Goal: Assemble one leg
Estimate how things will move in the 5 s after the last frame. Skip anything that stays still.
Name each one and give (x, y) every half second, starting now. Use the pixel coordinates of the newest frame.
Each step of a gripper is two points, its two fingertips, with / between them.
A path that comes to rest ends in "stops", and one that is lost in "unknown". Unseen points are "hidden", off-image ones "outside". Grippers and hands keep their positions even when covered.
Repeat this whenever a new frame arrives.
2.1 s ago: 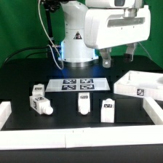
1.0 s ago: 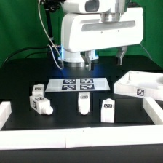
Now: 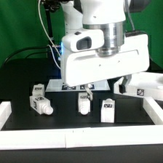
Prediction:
white table leg with tags: (108, 110) (109, 110) (109, 110) (109, 107) (110, 106) (109, 100) (103, 84) (89, 66) (89, 74) (94, 87) (96, 89)
gripper: (96, 100)/(121, 94) (101, 112)/(126, 106) (101, 114)/(122, 109) (107, 111)/(118, 109) (107, 111)/(118, 109) (107, 111)/(118, 108) (99, 84)/(110, 81) (82, 68)/(92, 66) (85, 71)/(95, 69) (90, 88)/(99, 87) (92, 91)/(102, 90)

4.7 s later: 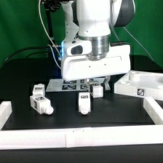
white table leg with tags: (84, 103) (84, 103) (84, 103) (84, 103) (84, 103) (85, 103) (74, 96) (66, 92) stops
gripper: (92, 91)/(101, 90) (86, 89)/(105, 86) (67, 83)/(90, 79) (70, 91)/(94, 88) (74, 106)/(98, 103) (82, 105)/(92, 103) (65, 100)/(75, 98) (60, 94)/(69, 93) (55, 95)/(74, 92) (74, 73)/(96, 73) (88, 74)/(109, 75)

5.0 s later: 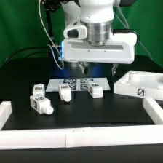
white square tabletop: (146, 84) (146, 84) (146, 84) (147, 84) (146, 82) (130, 73) (126, 75) (122, 78) (119, 80) (105, 92) (106, 95)
gripper: (88, 74)/(109, 75) (107, 71)/(127, 74) (120, 78)/(140, 81) (121, 80)/(137, 82) (125, 80)/(127, 81) (99, 64)/(101, 64) (99, 70)/(101, 70) (82, 81)/(84, 80) (86, 78)/(88, 78) (71, 89)/(73, 89) (71, 92)/(73, 92)

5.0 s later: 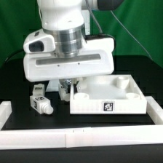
white table leg with tags: hidden hidden hidden hidden (96, 89) (96, 89) (96, 89) (96, 89) (96, 89) (96, 89) (98, 85)
white square tabletop: (106, 95) (114, 105) (120, 114) stops
gripper: (71, 92)/(73, 92) (83, 109)/(85, 109) (83, 114)/(85, 114) (73, 113)/(94, 112) (79, 90)/(105, 88) (88, 86)/(113, 85) (90, 83)/(113, 81) (91, 86)/(114, 85) (88, 89)/(110, 87) (86, 90)/(108, 89) (92, 90)/(102, 90)

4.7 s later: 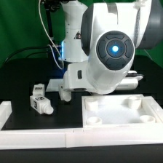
white table leg with tags: (96, 89) (100, 82) (105, 76) (115, 71) (129, 73) (139, 86) (143, 90) (151, 97) (151, 100) (151, 102) (149, 104)
gripper: (88, 90)/(106, 89) (94, 86)/(103, 86) (102, 71)/(113, 70) (110, 66)/(121, 65) (117, 66)/(130, 65) (131, 78)/(144, 77) (137, 81)/(151, 80) (144, 88)/(157, 86) (144, 90)/(157, 88) (144, 94)/(157, 92) (143, 95)/(156, 94)

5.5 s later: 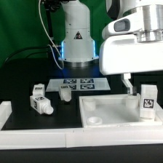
gripper: (136, 94)/outside (133, 90)/(162, 88) (133, 94)/outside (138, 101)/outside (140, 100)/outside (144, 101)/(159, 101) (142, 101)/(155, 104) (142, 101)/(150, 105) (138, 100)/outside (135, 101)/outside (140, 101)/outside

